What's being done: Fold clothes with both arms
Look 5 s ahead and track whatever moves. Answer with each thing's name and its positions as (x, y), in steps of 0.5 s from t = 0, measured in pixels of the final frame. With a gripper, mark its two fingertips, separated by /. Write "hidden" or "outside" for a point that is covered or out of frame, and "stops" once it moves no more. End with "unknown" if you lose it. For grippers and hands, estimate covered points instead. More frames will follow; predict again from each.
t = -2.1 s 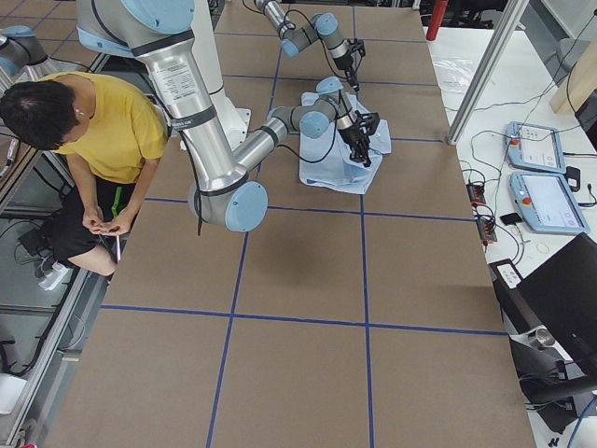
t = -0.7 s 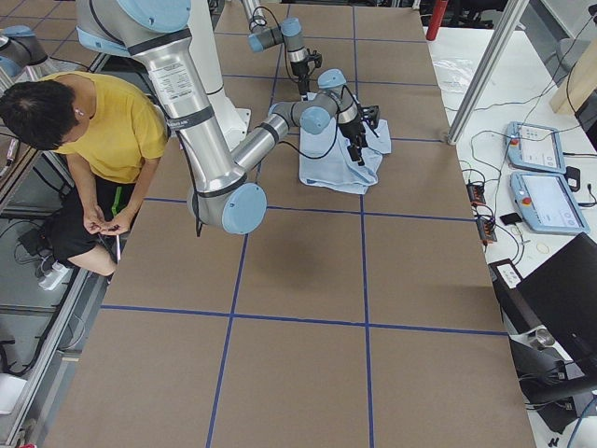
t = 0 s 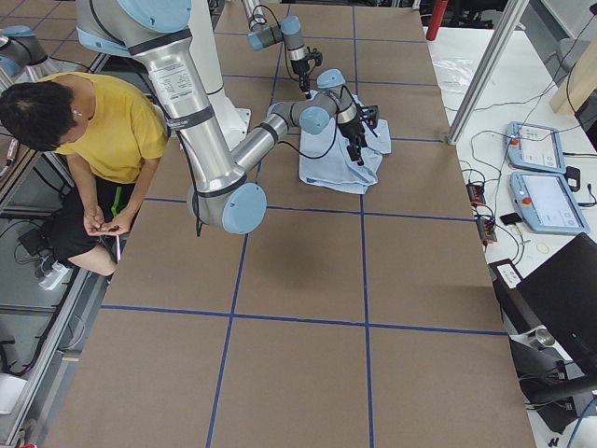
light blue shirt: (341, 143) (352, 129) (362, 115) (368, 108) stops
robot's left gripper: (309, 99)/(309, 99) (345, 75)/(345, 75) (389, 71)/(389, 71) (404, 62)/(403, 68) (400, 49)/(395, 60) (395, 46)/(391, 57) (393, 45)/(389, 56) stops
robot's right gripper: (365, 148)/(361, 165) (363, 147)/(359, 163) (358, 139)/(355, 156) (350, 123)/(344, 140) (344, 109)/(340, 123) (334, 104)/(339, 114) (322, 112)/(330, 117) (323, 117)/(328, 119) (333, 121)/(333, 121) (340, 139)/(340, 139) (334, 136)/(335, 144)

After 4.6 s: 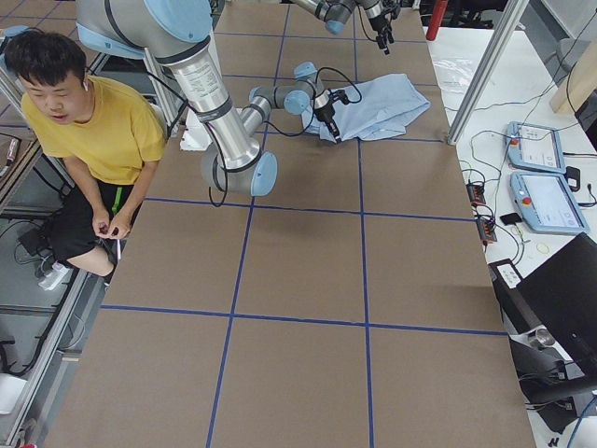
robot's left gripper: (392, 45)/(387, 55) (391, 44)/(386, 55) (389, 43)/(385, 54) (388, 43)/(383, 53) (388, 42)/(383, 53) (388, 42)/(383, 52) (388, 42)/(383, 53) (386, 44)/(381, 54) (372, 45)/(369, 51) (338, 54)/(337, 57) (316, 79)/(319, 82)
robot's right gripper: (339, 142)/(339, 142) (333, 133)/(334, 142) (325, 116)/(319, 131) (316, 117)/(305, 130) (318, 117)/(306, 128) (319, 118)/(307, 129) (321, 119)/(311, 128) (320, 124)/(319, 124) (322, 112)/(322, 112) stops

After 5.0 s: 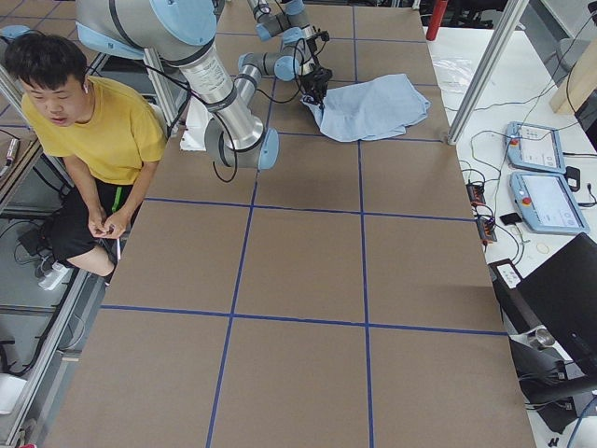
light blue shirt: (368, 108) (368, 108) (368, 108) (367, 110) (355, 113) (339, 115) (326, 117) (330, 117) (335, 117) (338, 116) (342, 115)
robot's left gripper: (317, 78)/(320, 81) (304, 93)/(309, 95) (304, 96)/(308, 98) (306, 96)/(306, 96) (302, 93)/(302, 93) (284, 89)/(284, 89) (275, 78)/(275, 78) (288, 78)/(288, 78) (316, 74)/(316, 74) (337, 71)/(337, 71) (350, 69)/(350, 69)
robot's right gripper: (323, 109)/(322, 109) (323, 110)/(323, 110) (322, 111)/(322, 111) (322, 116)/(322, 116) (314, 116)/(314, 116) (293, 107)/(293, 107) (287, 103)/(287, 103) (313, 101)/(313, 101) (336, 101)/(336, 102) (349, 100)/(349, 100) (359, 94)/(359, 94)

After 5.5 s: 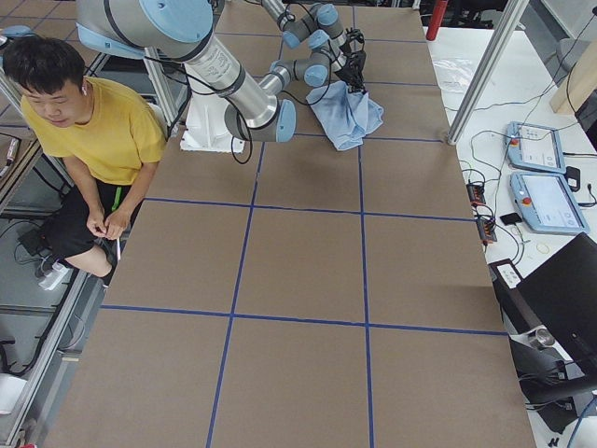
robot's left gripper: (353, 78)/(353, 79) (353, 79)/(354, 81) (348, 60)/(349, 68) (346, 27)/(341, 35) outside/(337, 0) outside outside stops
robot's right gripper: (366, 93)/(366, 93) (368, 85)/(368, 89) (372, 71)/(370, 87) (375, 83)/(374, 97) (381, 128)/(387, 145) (367, 204)/(378, 228) (316, 275)/(319, 306) (303, 287)/(302, 320) stops

